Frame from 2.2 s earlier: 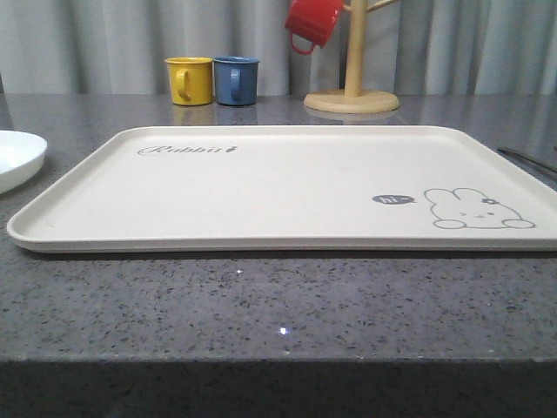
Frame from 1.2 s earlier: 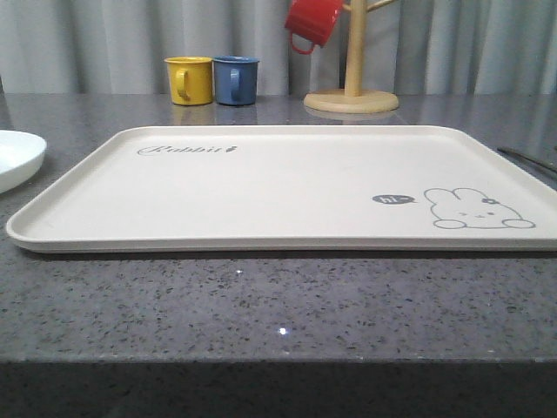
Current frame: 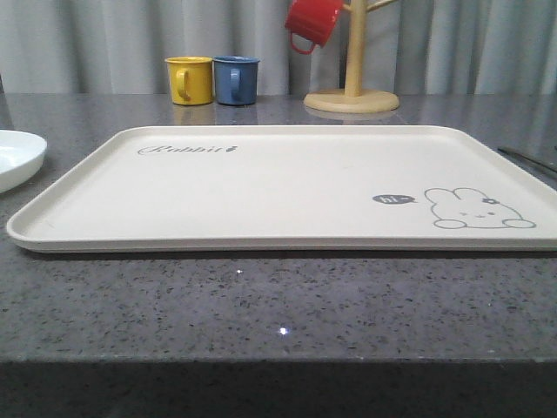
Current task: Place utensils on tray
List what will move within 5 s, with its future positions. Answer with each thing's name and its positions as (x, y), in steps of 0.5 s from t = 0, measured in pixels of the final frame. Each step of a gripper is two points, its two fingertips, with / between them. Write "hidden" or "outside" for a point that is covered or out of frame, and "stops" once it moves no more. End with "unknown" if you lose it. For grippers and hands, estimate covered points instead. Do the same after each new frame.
white plate: (19, 160) (19, 160) (19, 160) (19, 160) (35, 110) (52, 59) (91, 42) (201, 149) (197, 165) (194, 173) (194, 173)
robot's left gripper: outside outside outside outside/(25, 168) outside/(5, 176) (6, 66)/(8, 67) (197, 15)/(198, 15) (276, 133)/(277, 134) (265, 160)/(276, 166) (277, 33)/(288, 34) outside

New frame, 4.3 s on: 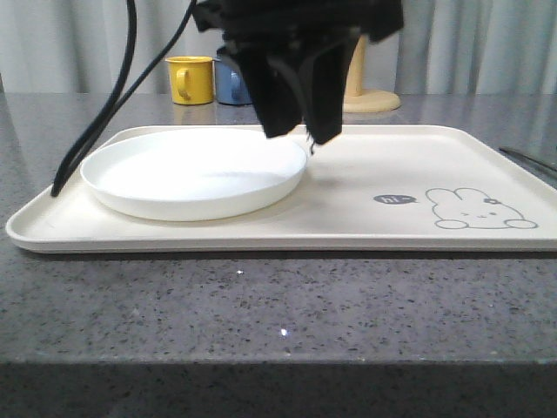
metal fork: (531, 160) (531, 160) (531, 160) (531, 160) (531, 160) (531, 160) (531, 160) (531, 160) (528, 151) (516, 108) (471, 120)
robot's left gripper: (296, 112)/(323, 118) (150, 2)/(151, 2) outside outside outside stops
robot's right gripper: outside outside outside outside outside outside outside outside outside outside (357, 116)/(365, 117)

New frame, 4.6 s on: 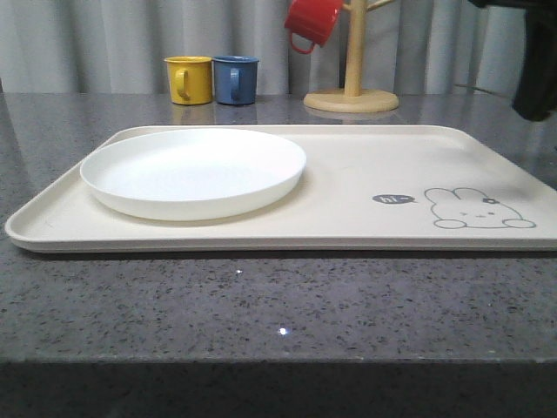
metal fork: (513, 98) (458, 126) (402, 155) (347, 183) stops
metal chopsticks: hidden hidden hidden hidden hidden hidden hidden hidden (525, 79) (424, 156) (420, 175)
robot's right gripper: (532, 107)/(541, 108) (351, 142)/(359, 143) (339, 169)/(347, 171) (369, 126)/(406, 125) outside outside outside outside outside (417, 150)/(433, 152) (410, 177)/(426, 178)

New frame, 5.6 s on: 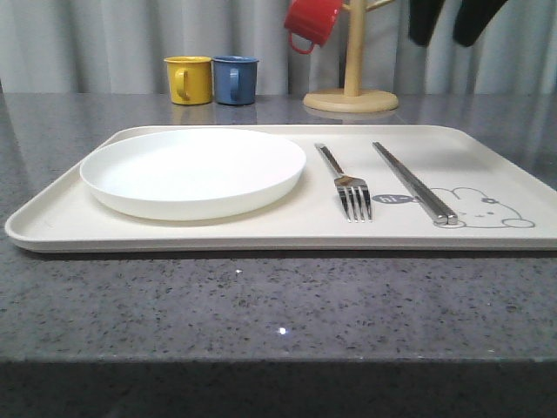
metal spoon: hidden hidden hidden hidden hidden hidden (502, 122) (490, 152) (479, 183) stops
robot's right gripper: (429, 33)/(473, 33) outside outside outside outside outside (475, 137)/(484, 137) (465, 166)/(474, 166) (451, 167)/(483, 169) outside outside

